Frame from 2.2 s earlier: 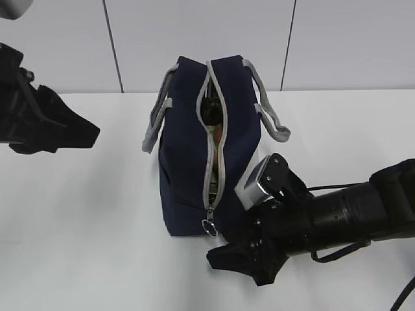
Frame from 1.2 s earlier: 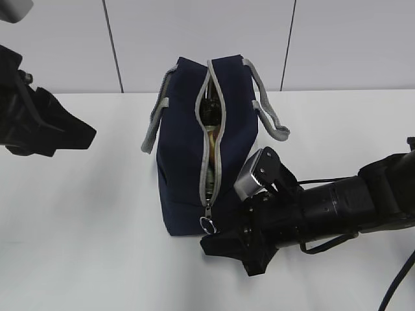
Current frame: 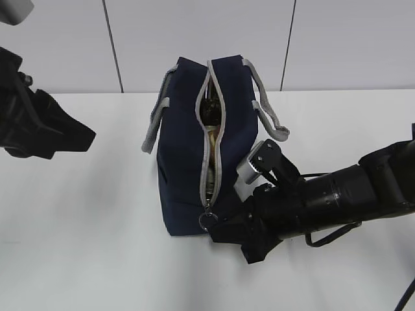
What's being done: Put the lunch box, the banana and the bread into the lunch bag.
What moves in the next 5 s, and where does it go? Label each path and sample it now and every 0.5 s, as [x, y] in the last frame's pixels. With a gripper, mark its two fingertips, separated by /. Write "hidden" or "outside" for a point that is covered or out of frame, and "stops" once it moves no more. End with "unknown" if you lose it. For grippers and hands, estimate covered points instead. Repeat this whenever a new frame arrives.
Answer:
navy lunch bag with grey zipper: [205, 145] [204, 145] [204, 145] [204, 143] [200, 137] [198, 132] [198, 127] [198, 123] [198, 131] [196, 136] [196, 136]
robot's left gripper: [75, 131]/[91, 141] [75, 132]/[91, 141] [74, 133]/[91, 143] [75, 133]/[91, 143] [75, 133]/[91, 143] [74, 134]/[91, 144] [74, 135]/[91, 145] [82, 133]/[98, 141] [132, 127]/[151, 135] [139, 152]/[157, 159] [132, 138]/[144, 143]
robot's right gripper: [209, 244]/[209, 244] [216, 256]/[216, 256] [219, 237]/[219, 237] [214, 198]/[214, 198] [202, 148]/[202, 148] [197, 102]/[197, 102] [200, 73]/[200, 73] [198, 61]/[198, 61] [194, 85]/[194, 85] [190, 100]/[190, 100] [190, 101]/[190, 101]

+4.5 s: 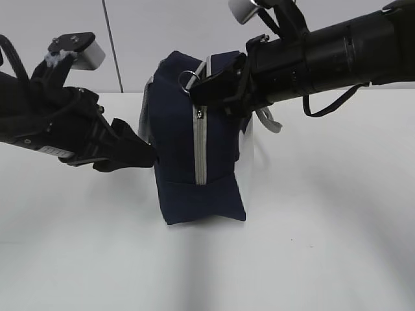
navy lunch bag with grey zipper: [196, 136] [196, 136] [196, 137] [197, 137] [197, 137] [199, 138] [201, 141] [204, 144] [206, 146] stops
robot's left gripper: [140, 152]/[159, 158] [132, 137]/[143, 141] [150, 145]/[164, 157] [156, 132]/[176, 141] [162, 136]/[175, 140] [179, 150]/[179, 150] [179, 153]/[179, 153] [182, 160]/[182, 160] [173, 137]/[189, 134] [170, 130]/[182, 124] [179, 134]/[180, 133]
robot's right gripper: [190, 100]/[190, 100] [190, 101]/[190, 101] [189, 102]/[189, 102] [189, 102]/[189, 102] [189, 102]/[189, 102] [186, 98]/[186, 98] [181, 69]/[181, 69] [203, 65]/[203, 65] [206, 80]/[206, 80] stops

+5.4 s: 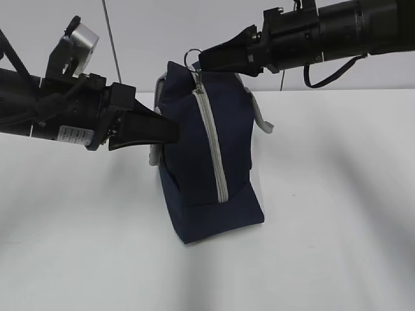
navy lunch bag with grey zipper: [207, 149] [207, 155] [207, 166] [206, 175] [203, 175] [200, 175] [203, 176] [205, 175] [203, 171] [200, 167] [196, 167]
robot's left gripper: [182, 136]/[182, 136] [183, 146]/[184, 146] [185, 168]/[185, 168] [181, 183]/[181, 183] [143, 127]/[159, 107] [139, 95]/[156, 68] [174, 94]/[190, 76] [180, 99]/[185, 95] [187, 86]/[187, 86] [186, 78]/[186, 78] [180, 80]/[191, 72]
robot's right gripper: [200, 65]/[200, 65] [196, 57]/[196, 57] [193, 51]/[193, 51] [190, 68]/[190, 68] [191, 64]/[191, 64] [194, 67]/[194, 67] [195, 67]/[195, 67] [192, 75]/[192, 75] [187, 75]/[187, 75] [197, 99]/[197, 99] [194, 76]/[200, 69]

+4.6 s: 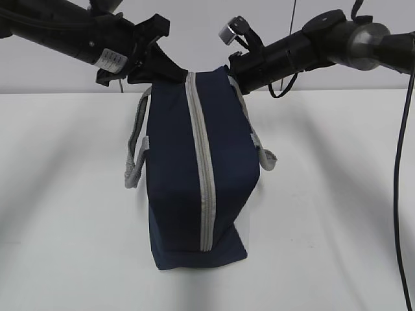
navy lunch bag with grey zipper: [198, 167] [196, 167] [187, 167] stops
robot's left gripper: [186, 78]/[186, 78] [177, 81]/[194, 69] [138, 76]/[158, 63] [85, 76]/[110, 69] [58, 106]/[84, 102] outside/[13, 159] outside outside stops
robot's right gripper: [198, 101]/[198, 101] [194, 72]/[202, 63] [215, 26]/[229, 33] [241, 7]/[265, 19] [278, 69]/[309, 74] [354, 110]/[393, 110] outside outside stops

